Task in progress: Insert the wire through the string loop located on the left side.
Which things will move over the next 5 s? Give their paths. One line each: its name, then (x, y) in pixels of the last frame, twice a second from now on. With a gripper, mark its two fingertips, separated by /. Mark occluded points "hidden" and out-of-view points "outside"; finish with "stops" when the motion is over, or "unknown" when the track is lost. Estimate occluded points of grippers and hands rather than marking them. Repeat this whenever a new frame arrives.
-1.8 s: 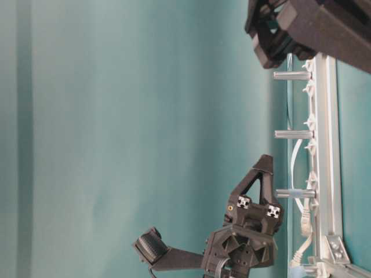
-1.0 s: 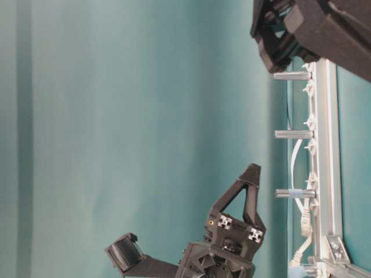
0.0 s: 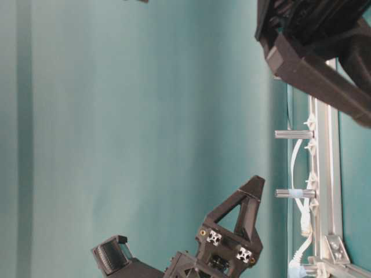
left gripper: (260, 177)/(260, 177) (265, 179)/(264, 179) (269, 181)/(269, 181) (274, 183)/(273, 183) (278, 185)/(276, 185) (283, 188)/(280, 188) (287, 190)/(284, 190) (292, 192)/(288, 192) (292, 192)/(289, 192) (294, 193)/(291, 193) (295, 193)/(292, 193)

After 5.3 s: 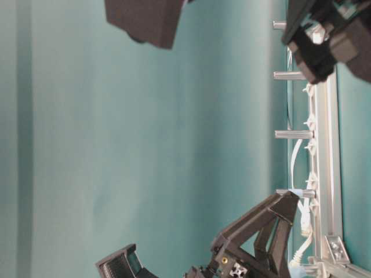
left gripper: (296, 193)/(292, 193) (297, 193)/(293, 193) (297, 193)/(293, 193) (297, 193)/(293, 193) (295, 200)/(289, 199) (289, 224)/(274, 220) outside outside outside outside outside

